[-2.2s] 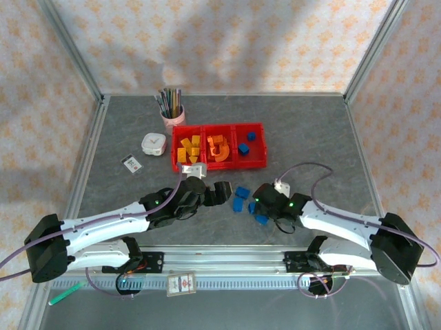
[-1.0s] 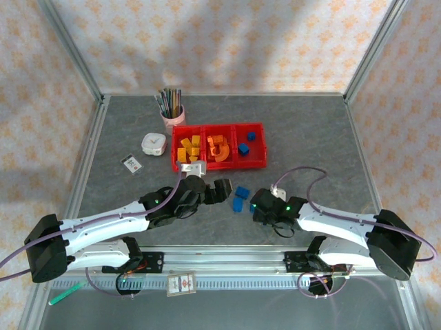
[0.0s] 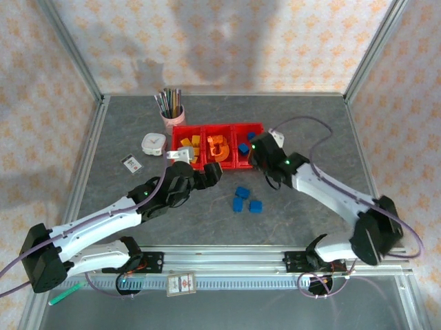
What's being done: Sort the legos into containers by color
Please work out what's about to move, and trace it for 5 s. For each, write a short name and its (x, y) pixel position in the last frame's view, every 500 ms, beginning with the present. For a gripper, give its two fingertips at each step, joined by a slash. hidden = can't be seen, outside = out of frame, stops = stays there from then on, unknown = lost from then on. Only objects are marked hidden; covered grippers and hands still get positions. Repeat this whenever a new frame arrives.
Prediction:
blue lego block: (255, 206) (255, 206) (255, 206) (255, 206) hidden hidden hidden hidden (246, 155) stops
robot's left gripper: (195, 170)/(217, 165) (191, 167)/(213, 162) (194, 167)/(216, 162) (202, 183)/(224, 181) (203, 186)/(225, 184) (203, 185)/(224, 183) (198, 182)/(221, 180) (186, 175)/(210, 171) (185, 174)/(208, 170) (191, 178)/(214, 175) (196, 179)/(219, 177)
robot's right gripper: (256, 155)/(265, 158) (248, 137)/(262, 140) (248, 149)/(266, 152) (249, 189)/(268, 191) (248, 206)/(267, 207) (251, 205)/(264, 206) (249, 189)/(259, 190) (247, 147)/(256, 149) (243, 143)/(258, 145) (240, 174)/(258, 175) (234, 187)/(254, 192)

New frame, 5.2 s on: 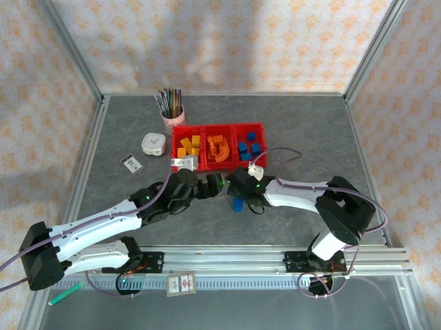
robot's left gripper: (196, 180)/(219, 177) (195, 181)/(217, 178) (191, 179)/(213, 176) (186, 177)/(208, 172) (188, 173)/(210, 168) (186, 173)/(208, 169) (180, 183)/(200, 176) (179, 185)/(199, 179) (178, 185)/(198, 178) (179, 174)/(200, 167) (179, 166)/(201, 158)
robot's right gripper: (235, 188)/(253, 193) (237, 188)/(250, 192) (239, 183)/(249, 186) (248, 143)/(259, 148) (242, 130)/(258, 135) (234, 156)/(254, 158) (224, 197)/(245, 194) (232, 205)/(245, 204) (234, 200)/(241, 200) (245, 154)/(252, 156) (241, 126)/(252, 128)

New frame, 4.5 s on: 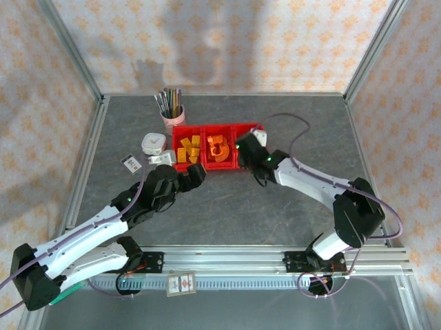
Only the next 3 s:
robot's left gripper: (179, 174)/(200, 167) (179, 166)/(201, 158) (171, 160)/(193, 152) (112, 155)/(133, 138) (118, 162)/(141, 154) (123, 155)/(147, 149) (123, 155)/(147, 149)
robot's right gripper: (244, 155)/(251, 157) (241, 127)/(252, 128) (242, 123)/(265, 127) (304, 144)/(326, 157) (307, 151)/(329, 161) (300, 150)/(323, 156) (300, 149)/(323, 155)

